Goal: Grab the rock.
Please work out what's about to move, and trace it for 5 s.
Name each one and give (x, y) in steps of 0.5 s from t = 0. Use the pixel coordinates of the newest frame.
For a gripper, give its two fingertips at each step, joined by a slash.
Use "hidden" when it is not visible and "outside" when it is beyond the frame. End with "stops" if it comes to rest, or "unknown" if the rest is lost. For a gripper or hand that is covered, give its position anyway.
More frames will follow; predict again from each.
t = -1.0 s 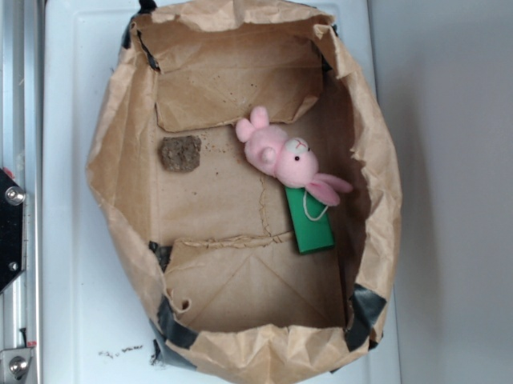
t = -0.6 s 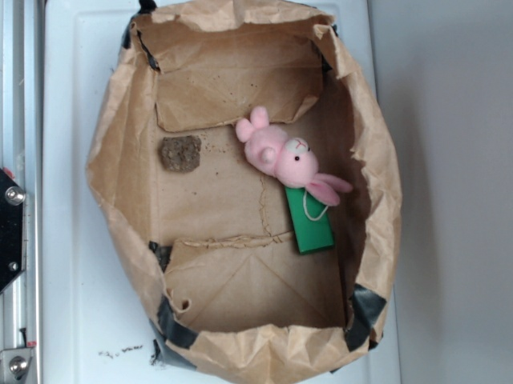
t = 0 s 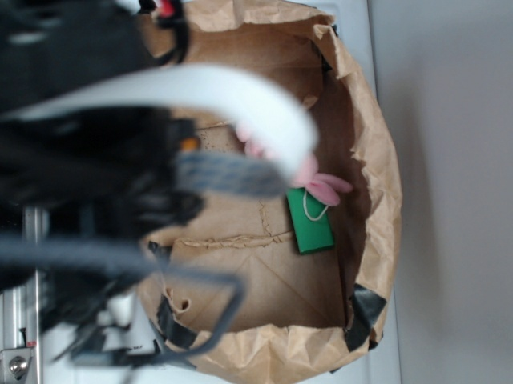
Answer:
robot's right gripper: (151, 157)/(142, 281) (220, 123)/(212, 218) (218, 112)/(217, 193) (216, 108)/(217, 190) (218, 117)/(217, 191) (224, 107)/(224, 178) (225, 102)/(223, 172) (207, 108)/(204, 176) (189, 121)/(183, 187) (191, 127)/(185, 192) (184, 139)/(182, 187)

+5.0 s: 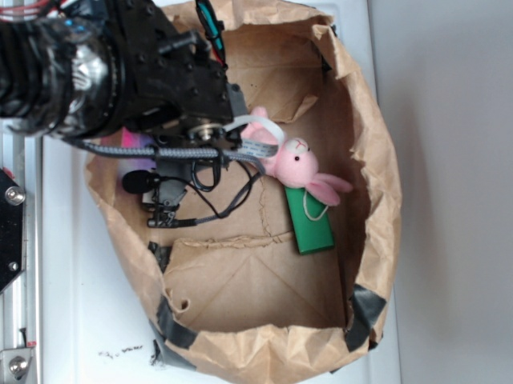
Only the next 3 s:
robot's right gripper: (184, 139)/(182, 187) (201, 131)/(201, 183) (204, 128)/(204, 189) (237, 141)/(243, 206) (256, 183)/(270, 252) (267, 203)/(293, 268) (268, 167)/(292, 232)

